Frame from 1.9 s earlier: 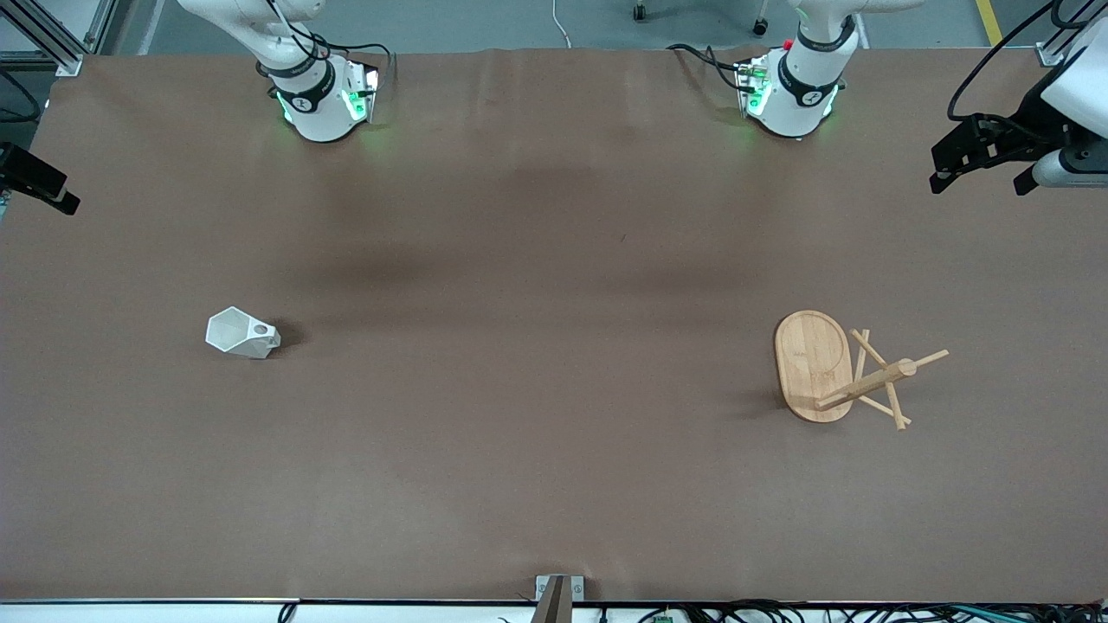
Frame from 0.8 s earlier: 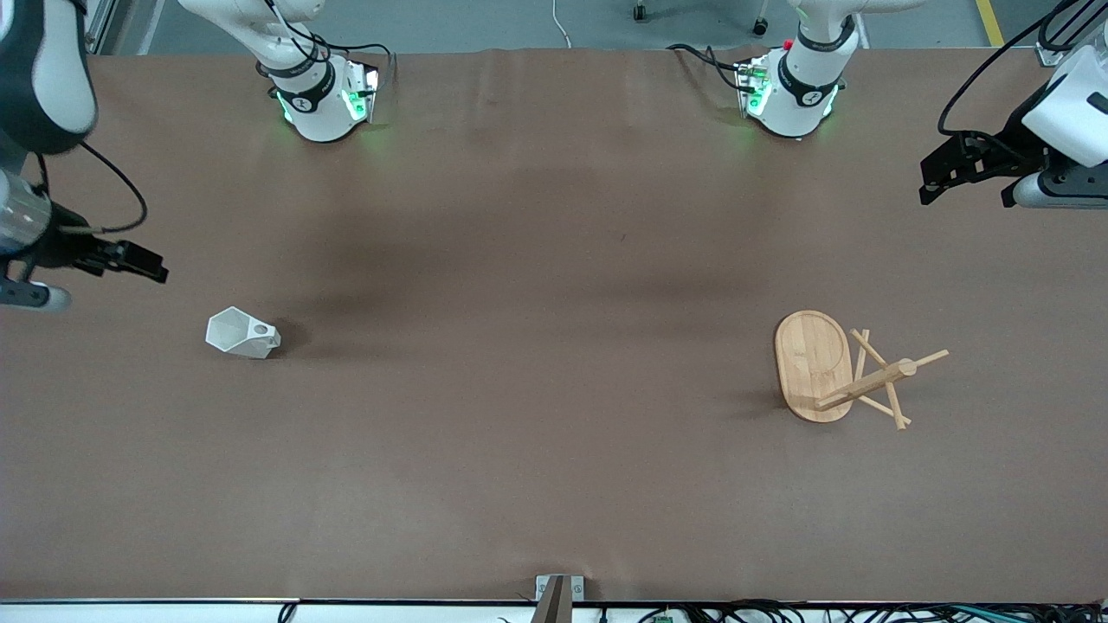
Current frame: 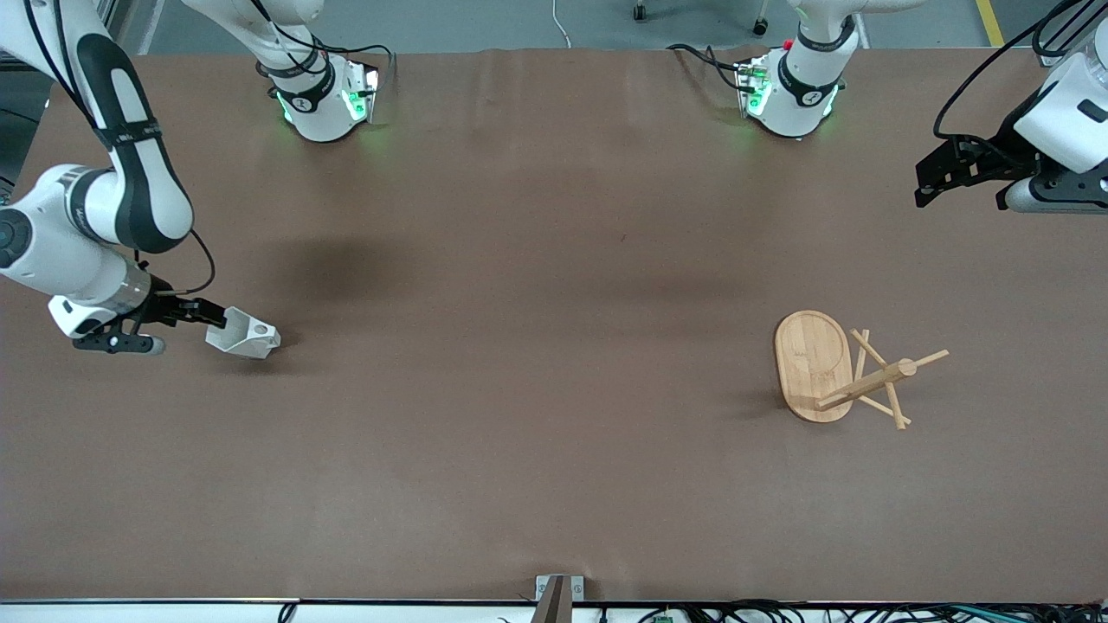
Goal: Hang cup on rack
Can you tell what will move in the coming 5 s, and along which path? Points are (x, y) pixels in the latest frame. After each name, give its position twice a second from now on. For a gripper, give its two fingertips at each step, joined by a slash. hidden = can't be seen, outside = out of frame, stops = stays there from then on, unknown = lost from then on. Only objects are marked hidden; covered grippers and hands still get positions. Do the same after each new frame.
white faceted cup: (242, 334) (242, 334) (242, 334) (240, 335) (239, 330) (312, 308) (443, 275) (530, 241) (551, 223) (551, 215) (551, 213)
robot's left gripper: (921, 201)/(996, 203) (920, 202)/(996, 204) (921, 203)/(996, 205) (921, 204)/(997, 206) (921, 204)/(997, 206) (920, 204)/(996, 206) (858, 193)/(932, 208) (669, 159)/(728, 197) (611, 157)/(649, 212) (581, 155)/(610, 212) (555, 167)/(579, 222)
robot's right gripper: (174, 321)/(220, 323) (190, 331)/(234, 331) (204, 334)/(235, 334) (218, 336)/(223, 336) (216, 331)/(218, 331) (285, 313)/(287, 313) (432, 287)/(434, 286) (533, 241)/(534, 241) (543, 222)/(543, 221) stops

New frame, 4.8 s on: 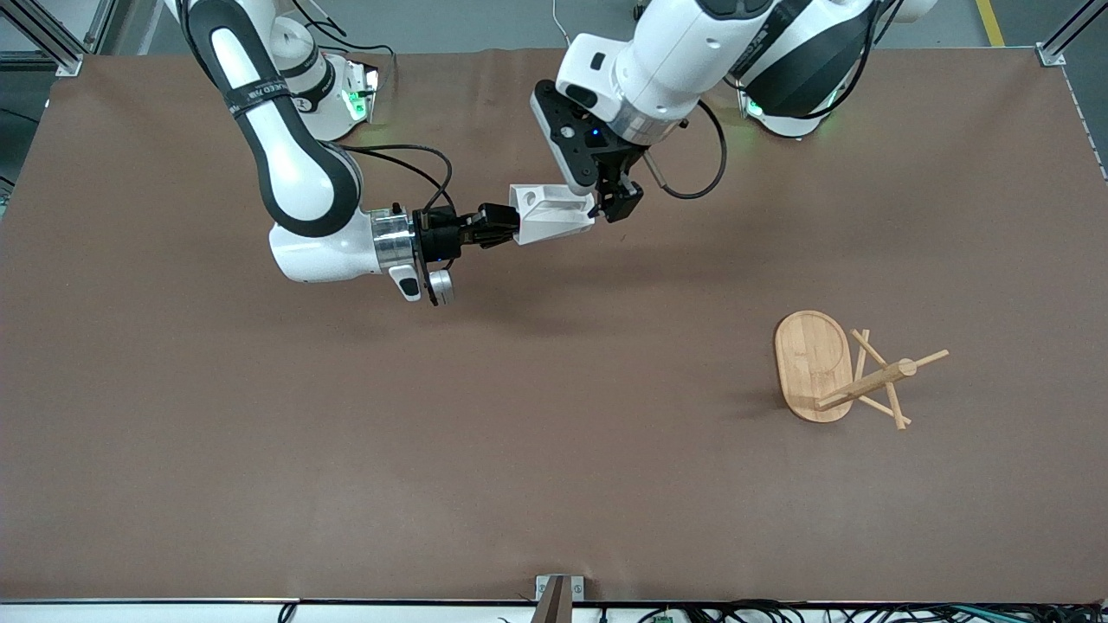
white faceted cup: (551, 213) (551, 213) (551, 213) (551, 211) (552, 212) (556, 216) (564, 230) (616, 260) (699, 297) (749, 308) (769, 295)
robot's left gripper: (566, 156)/(592, 212) (551, 173)/(572, 229) (555, 176)/(572, 232) (557, 178)/(573, 231) (560, 187)/(573, 229) (564, 191)/(578, 233) (571, 198)/(586, 240) (612, 233)/(641, 271) (684, 260)/(730, 282) (765, 291)/(815, 303) (751, 273)/(795, 286)
robot's right gripper: (545, 219)/(545, 218) (545, 219)/(545, 218) (545, 219)/(545, 218) (545, 218)/(546, 217) (545, 217)/(546, 213) (535, 226)/(541, 207) (483, 259)/(489, 243) (318, 294)/(341, 286) (173, 291)/(220, 290) (30, 230)/(95, 236) outside/(55, 201)

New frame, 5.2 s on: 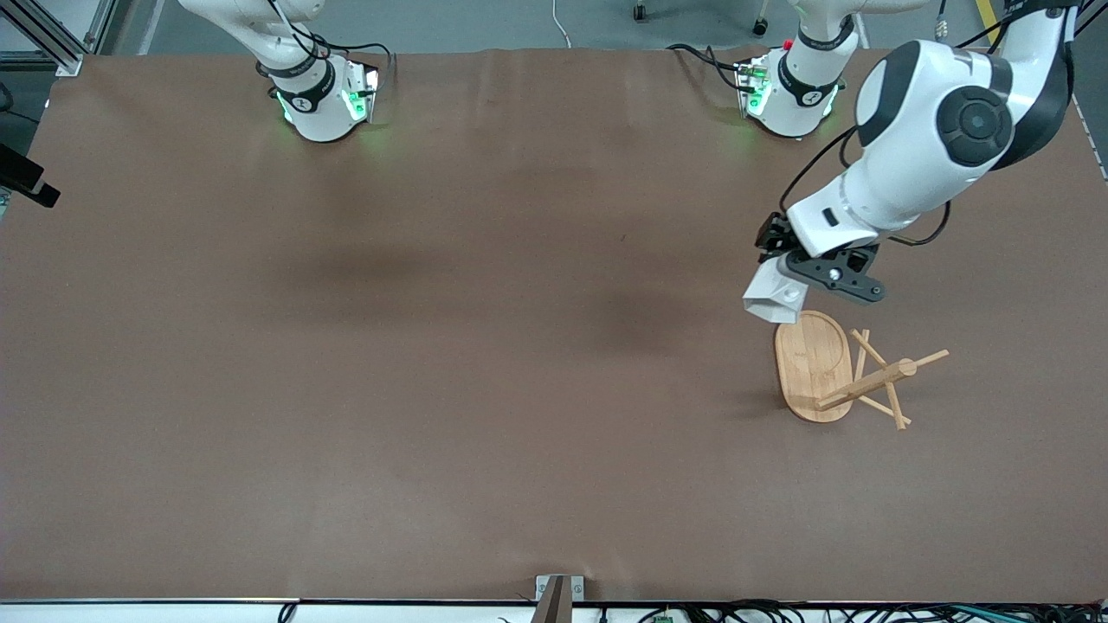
white faceted cup: (776, 291) (787, 302) (798, 313) (808, 325) (815, 335) (827, 339) (835, 345) (841, 356) (847, 366) stops
robot's left gripper: (765, 259)/(807, 276) (785, 259)/(823, 276) (797, 275)/(834, 295) (797, 296)/(835, 316) (804, 306)/(841, 326) (817, 309)/(854, 329) (825, 312)/(861, 331) (825, 312)/(865, 333) (835, 317)/(887, 340) (854, 282)/(912, 294) (912, 227)/(987, 234)

